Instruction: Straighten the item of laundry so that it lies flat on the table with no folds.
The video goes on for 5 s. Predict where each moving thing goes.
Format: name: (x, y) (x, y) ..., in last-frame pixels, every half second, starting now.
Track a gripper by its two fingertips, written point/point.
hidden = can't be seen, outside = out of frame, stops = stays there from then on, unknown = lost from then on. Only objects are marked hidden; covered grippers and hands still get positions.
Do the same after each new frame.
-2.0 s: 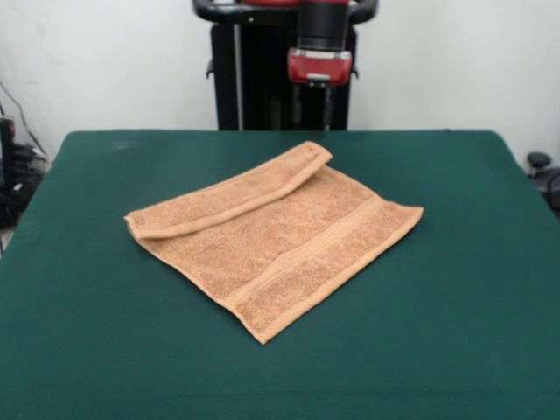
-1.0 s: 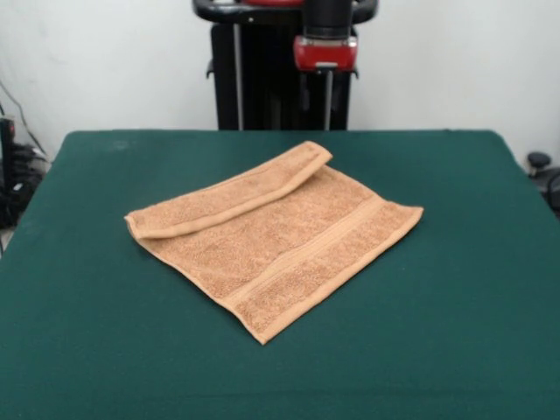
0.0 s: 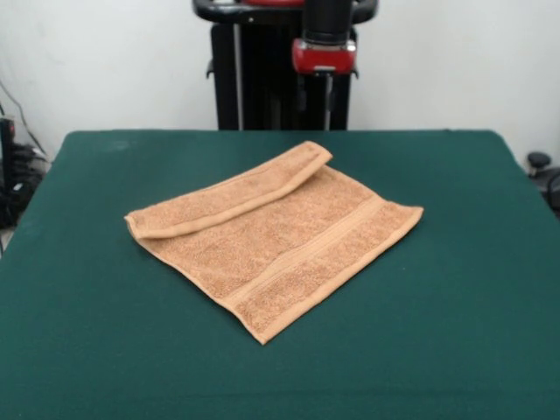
gripper: (330, 109)/(307, 108) (325, 114)/(303, 113) (314, 129)/(291, 128) (309, 136)/(286, 135) (309, 136)/(286, 135) (310, 135)/(287, 133) (309, 127)/(286, 125) (303, 120)/(278, 116) (302, 121)/(277, 117) (299, 138)/(274, 134) (294, 165)/(269, 161)

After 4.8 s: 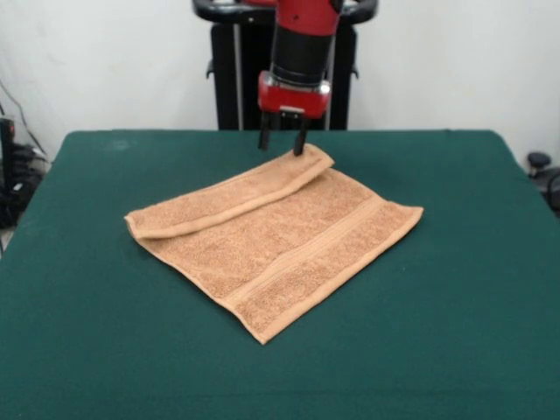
gripper: (295, 155)/(270, 152) (298, 173)/(272, 170) (308, 176)/(282, 173) (316, 179)/(290, 175) (318, 179)/(292, 176) (319, 179)/(293, 175) (319, 179)/(294, 175) (320, 179)/(294, 175) (320, 179)/(294, 175) (320, 179)/(294, 175) (307, 177)/(307, 177)

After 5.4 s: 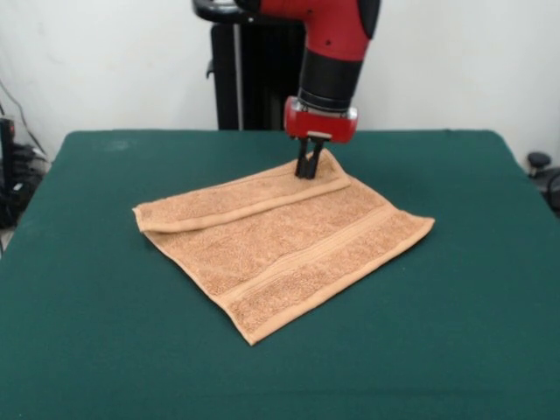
gripper: (307, 177)/(307, 177) (318, 178)/(292, 175) (317, 179)/(292, 175) (310, 178)/(299, 176) (305, 178)/(305, 178) (310, 178)/(285, 174) (310, 178)/(284, 174) (310, 178)/(284, 173) (307, 176)/(280, 172) (306, 176)/(279, 171) (320, 177)/(293, 173)

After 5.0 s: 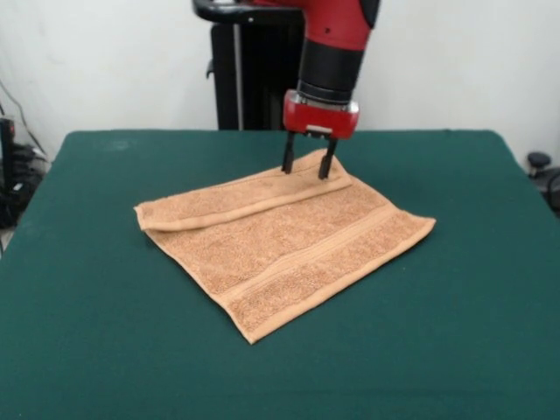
gripper: (320, 177)/(293, 173) (328, 179)/(301, 174) (334, 181)/(307, 176) (345, 183)/(319, 179) (345, 187)/(319, 182) (350, 187)/(324, 182) (352, 186)/(326, 182) (360, 186)/(334, 181) stops

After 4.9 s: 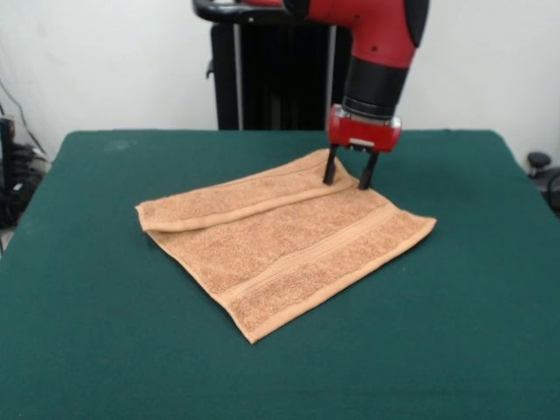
gripper: (360, 189)/(335, 184) (348, 188)/(345, 187) (349, 187)/(345, 187) (348, 187)/(345, 186) (348, 183)/(345, 182) (348, 166)/(345, 166) (348, 160)/(344, 160) (362, 162)/(335, 158) (361, 160)/(334, 156) (359, 162)/(333, 157) (357, 163)/(332, 159)

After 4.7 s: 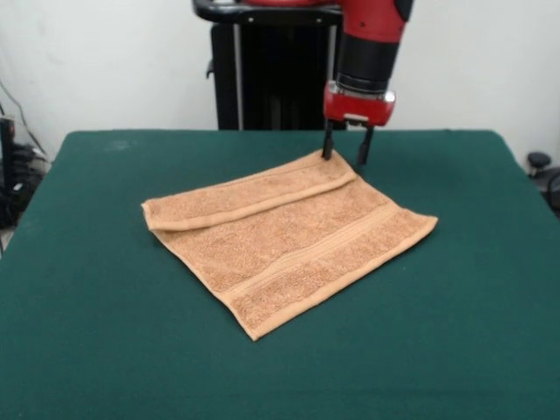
gripper: (359, 163)/(333, 158) (357, 164)/(332, 159) (357, 164)/(332, 160) (353, 164)/(337, 161) (343, 162)/(343, 162) (338, 159)/(338, 159) (316, 135)/(316, 135) (312, 126)/(312, 126) (309, 125)/(309, 125) (307, 124)/(307, 124) (302, 121)/(302, 121)

